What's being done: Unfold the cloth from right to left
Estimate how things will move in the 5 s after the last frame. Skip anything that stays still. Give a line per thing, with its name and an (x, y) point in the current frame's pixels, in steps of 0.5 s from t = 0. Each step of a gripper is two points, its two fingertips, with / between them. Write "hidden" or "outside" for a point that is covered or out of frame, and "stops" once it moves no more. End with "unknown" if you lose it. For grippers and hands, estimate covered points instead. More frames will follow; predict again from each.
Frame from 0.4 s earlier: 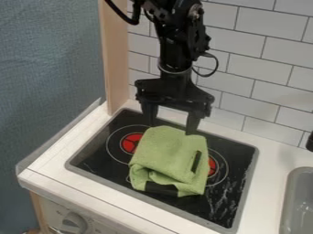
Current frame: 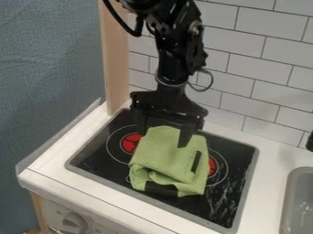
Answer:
green cloth with black patches: (169, 160) (169, 160) (169, 160) (169, 161) (169, 162) (168, 161) (167, 159) (163, 159) (158, 158) (153, 159) (150, 159)
black robot gripper: (141, 136)/(181, 147) (156, 146)/(196, 158) (171, 157)/(210, 170) (179, 164)/(212, 178) (186, 169)/(202, 177) (188, 169)/(196, 174) (172, 151)/(180, 154) (135, 128)/(143, 131) (110, 127)/(117, 129) (95, 138)/(101, 140) (82, 137)/(98, 139)

